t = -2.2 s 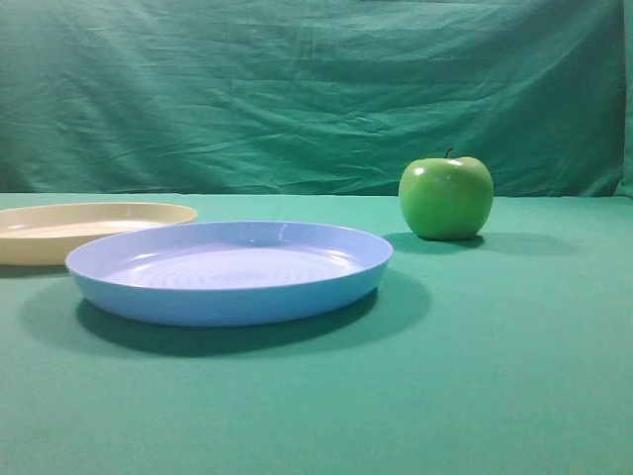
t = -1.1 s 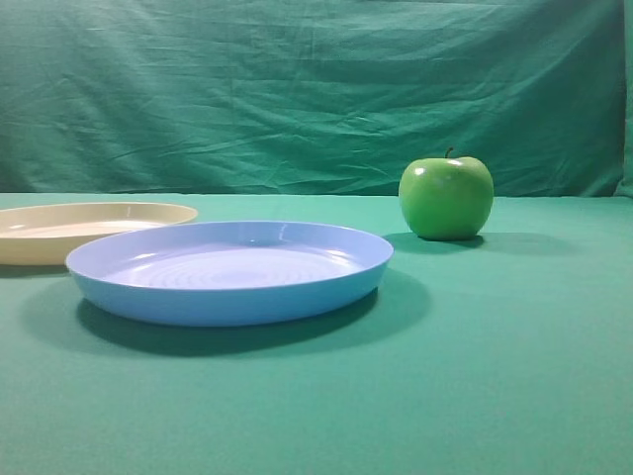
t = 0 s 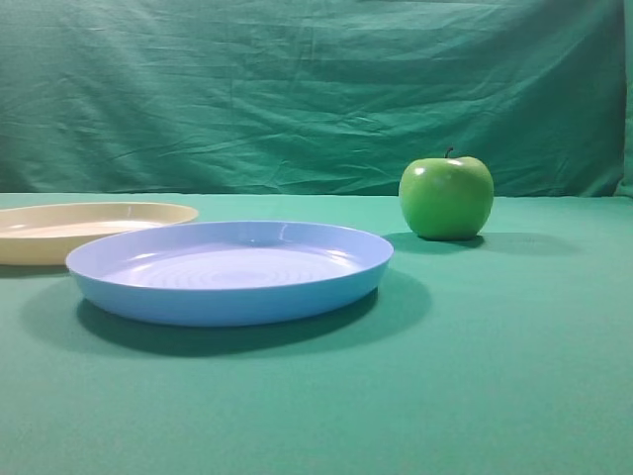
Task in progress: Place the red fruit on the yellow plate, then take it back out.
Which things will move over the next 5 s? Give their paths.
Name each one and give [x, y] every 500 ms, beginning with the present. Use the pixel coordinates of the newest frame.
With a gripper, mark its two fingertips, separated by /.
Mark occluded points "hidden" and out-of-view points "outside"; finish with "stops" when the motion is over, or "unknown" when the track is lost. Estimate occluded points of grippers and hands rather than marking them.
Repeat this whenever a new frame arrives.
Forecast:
red fruit: hidden hidden hidden hidden hidden hidden hidden hidden [88, 184] [80, 208] [80, 208]
black robot gripper: outside outside outside outside outside outside outside outside [54, 200]/[119, 181] [51, 184]/[140, 176] [146, 11]/[173, 20]

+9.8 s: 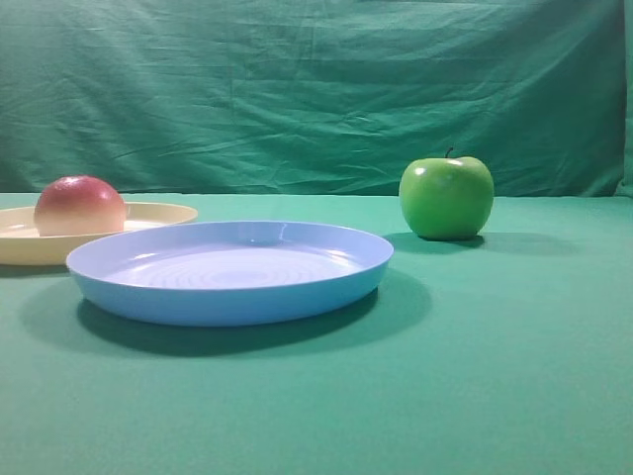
red fruit: [80, 208] [80, 208] [80, 208] [80, 208] [80, 208] [82, 207] [90, 190] [126, 106] [284, 2] [514, 39] [579, 176]
black robot gripper: outside outside outside [189, 11]/[211, 19] [55, 130]/[153, 134] [39, 203]/[148, 195] [64, 205]/[135, 193] [80, 153]/[130, 142] outside [501, 54]/[529, 37] [570, 208]/[600, 191]

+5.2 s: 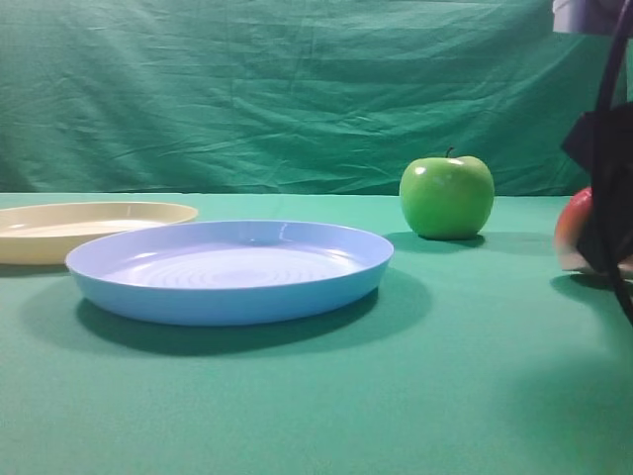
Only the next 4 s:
red fruit: [605, 231] [607, 247] stops
black robot gripper: [597, 269]/[628, 253] [542, 272]/[631, 255] outside outside outside outside outside outside outside

